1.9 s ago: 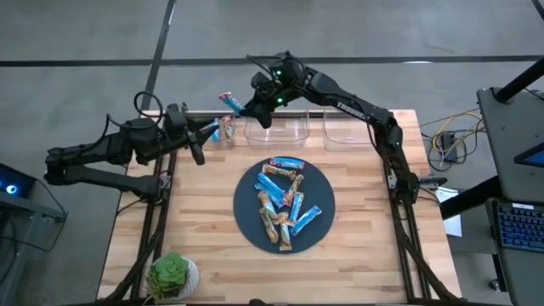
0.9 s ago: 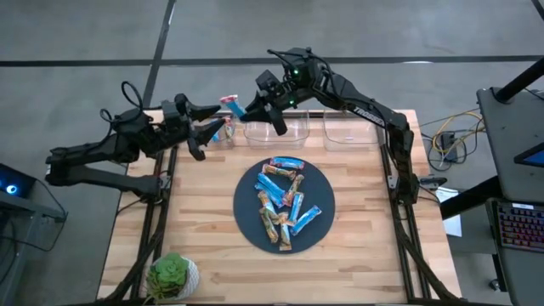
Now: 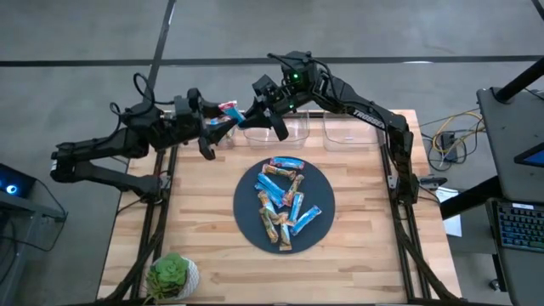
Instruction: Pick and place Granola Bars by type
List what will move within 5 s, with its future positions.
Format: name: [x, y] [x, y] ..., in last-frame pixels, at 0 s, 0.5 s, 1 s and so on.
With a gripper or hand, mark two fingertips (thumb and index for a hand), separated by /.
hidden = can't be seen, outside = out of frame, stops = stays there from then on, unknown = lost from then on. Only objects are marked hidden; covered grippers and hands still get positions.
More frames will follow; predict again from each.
blue granola bar: [233, 113] [232, 113] [232, 114] [232, 114] [232, 113] [224, 94] [213, 86] [213, 100] [212, 115] [214, 124] [215, 128]
robot's left gripper: [235, 105]/[238, 118] [243, 109]/[245, 118] [241, 110]/[243, 115] [241, 110]/[242, 114] [240, 108]/[241, 111] [228, 89]/[230, 92] [215, 82]/[217, 84] [208, 94]/[211, 95] [209, 115]/[212, 115] [211, 120]/[214, 121] [212, 122]/[215, 122]
robot's right gripper: [241, 125]/[240, 123] [241, 125]/[240, 123] [241, 125]/[240, 123] [241, 125]/[240, 123] [242, 128]/[239, 121] [252, 124]/[250, 116] [261, 134]/[260, 125] stops

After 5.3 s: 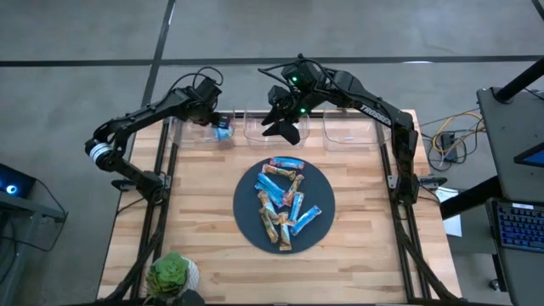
robot's left gripper: [210, 122]/[217, 123] [215, 126]/[222, 127] [225, 129]/[225, 129] [236, 125]/[236, 125] [240, 129]/[240, 129] [241, 131]/[241, 131] [243, 136]/[243, 136] [245, 155]/[245, 155] [250, 159]/[250, 160] [259, 183]/[256, 194] [266, 195]/[261, 209]
robot's right gripper: [264, 135]/[263, 126] [267, 137]/[266, 128] [268, 137]/[267, 129] [273, 138]/[272, 133] [283, 145]/[283, 144] [294, 161]/[294, 161] [309, 183]/[309, 183] stops

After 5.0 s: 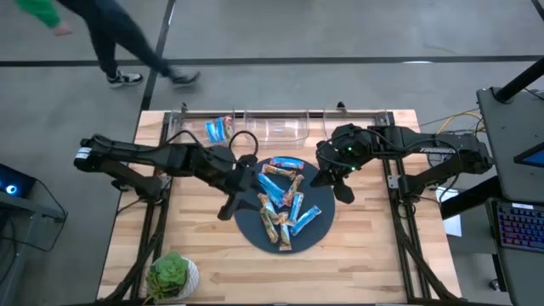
passer-by's hand: [70, 27]/[72, 32] [202, 6]/[195, 12] outside outside outside [382, 13]/[382, 17] [404, 14]/[399, 18] [405, 2]/[402, 4] outside outside outside
robot's left gripper: [266, 195]/[261, 209] [271, 202]/[265, 215] [276, 201]/[271, 213] [278, 206]/[271, 218] [272, 213]/[263, 221] [269, 215]/[260, 223] [268, 216]/[259, 222] [269, 216]/[259, 222] [267, 216]/[260, 221] stops
robot's right gripper: [311, 186]/[311, 186] [326, 182]/[326, 182] [348, 171]/[348, 171] [356, 169]/[356, 169] [356, 169]/[356, 169] stops

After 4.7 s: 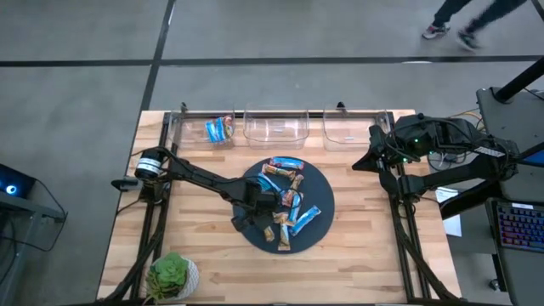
gold granola bar: [265, 224] [270, 221] [277, 212] [289, 182] [302, 152] [312, 136] [321, 121] [329, 107] [327, 112] stops
robot's left gripper: [264, 217]/[262, 219] [265, 217]/[263, 218] [273, 205]/[270, 207] [283, 176]/[281, 178] [296, 144]/[294, 148] [310, 126]/[310, 130] [319, 120]/[318, 124] [328, 108]/[327, 111] [326, 115]/[325, 118] [326, 117]/[325, 120] [325, 121]/[324, 124]
robot's right gripper: [352, 169]/[352, 169] [352, 167]/[352, 167] [352, 167]/[352, 167] [352, 166]/[352, 166] [358, 151]/[358, 151] [365, 142]/[365, 142] [365, 129]/[365, 129] [358, 119]/[360, 115] [342, 117]/[349, 103] [326, 121]/[333, 105] [319, 118]/[326, 102]

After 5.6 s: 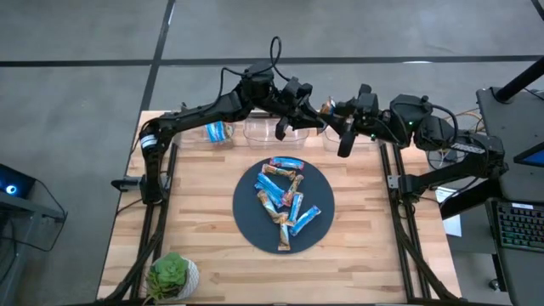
gold granola bar: [326, 116] [327, 113] [329, 110] [336, 102] [340, 93] [343, 88] [346, 90] [346, 93] [343, 101] [343, 113] [339, 122]
robot's left gripper: [325, 122]/[323, 124] [326, 117]/[323, 124] [320, 101]/[317, 113] [300, 106]/[298, 119] [284, 108]/[285, 121] [272, 107]/[273, 119] [255, 104]/[258, 117] [239, 105]/[243, 117] stops
robot's right gripper: [319, 113]/[322, 107] [321, 110]/[321, 109] [321, 111]/[322, 110] [333, 97]/[334, 96] [342, 86]/[343, 85] [338, 89]/[339, 89] [342, 90]/[343, 89] [340, 90]/[341, 90] [341, 98]/[342, 98] [337, 110]/[338, 110] [334, 120]/[335, 120]

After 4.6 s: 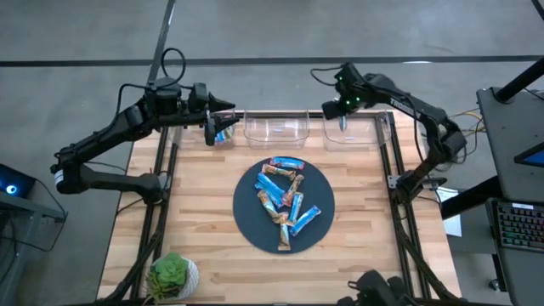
gold granola bar: [343, 116] [338, 123] [339, 125] [341, 128] [337, 128] [330, 129] [332, 130] [334, 130] hidden hidden hidden
robot's left gripper: [235, 106]/[239, 118] [235, 106]/[239, 118] [235, 106]/[239, 118] [235, 106]/[239, 118] [235, 106]/[239, 118] [235, 106]/[238, 118] [235, 106]/[238, 118] [236, 108]/[239, 119] [238, 116]/[239, 121] [240, 129]/[240, 129] [241, 151]/[241, 151]
robot's right gripper: [337, 113]/[337, 113] [334, 122]/[335, 121] [335, 123]/[336, 123] [337, 127]/[338, 127] [334, 124]/[335, 124] [329, 123]/[334, 122] [322, 123]/[327, 121] [308, 134]/[310, 131] [301, 158]/[302, 156] [301, 164]/[301, 162] [301, 168]/[301, 167]

